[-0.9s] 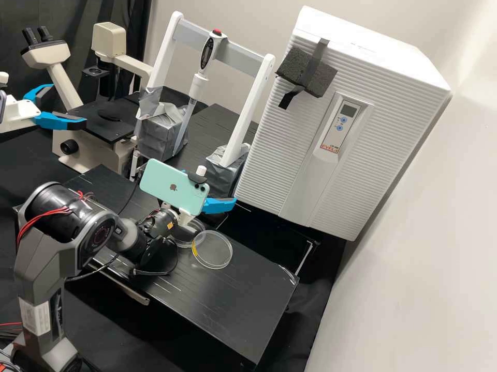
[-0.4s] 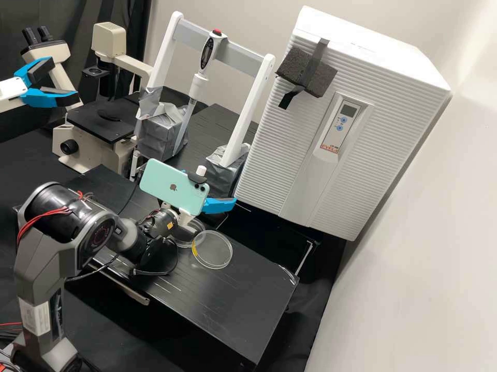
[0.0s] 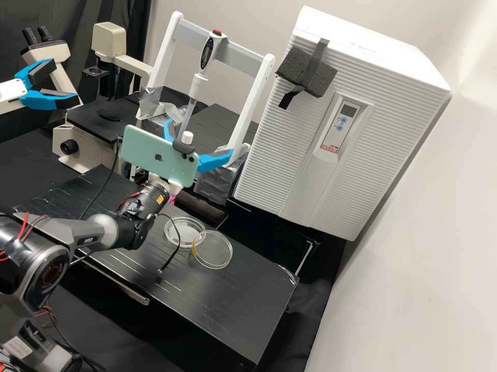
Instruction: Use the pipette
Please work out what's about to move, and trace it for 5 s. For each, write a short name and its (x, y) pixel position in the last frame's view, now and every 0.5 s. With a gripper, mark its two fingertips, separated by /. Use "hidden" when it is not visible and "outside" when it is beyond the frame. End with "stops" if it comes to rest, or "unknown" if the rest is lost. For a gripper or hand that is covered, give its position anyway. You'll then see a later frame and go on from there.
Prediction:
white pipette with red button: (200, 82) (200, 82) (200, 82) (200, 82) (200, 82) (199, 82) (199, 82) (199, 83) (200, 82) (203, 76) (205, 72)
robot's left gripper: (64, 98)/(45, 65) (64, 101)/(46, 68) (64, 99)/(43, 66) (66, 99)/(44, 67) (68, 101)/(47, 69) (68, 101)/(47, 69) (68, 101)/(47, 69) (68, 99)/(47, 69) (67, 98)/(45, 68) (67, 98)/(45, 68) (79, 115)/(59, 86)
robot's right gripper: (231, 158)/(172, 128) (223, 110)/(161, 81) (208, 78)/(190, 69) (208, 81)/(191, 73) (215, 83)/(198, 75) (215, 84)/(198, 76) (214, 85)/(197, 77) (213, 84)/(196, 77) (211, 83)/(193, 75) (214, 78)/(197, 69) (217, 75)/(199, 64)

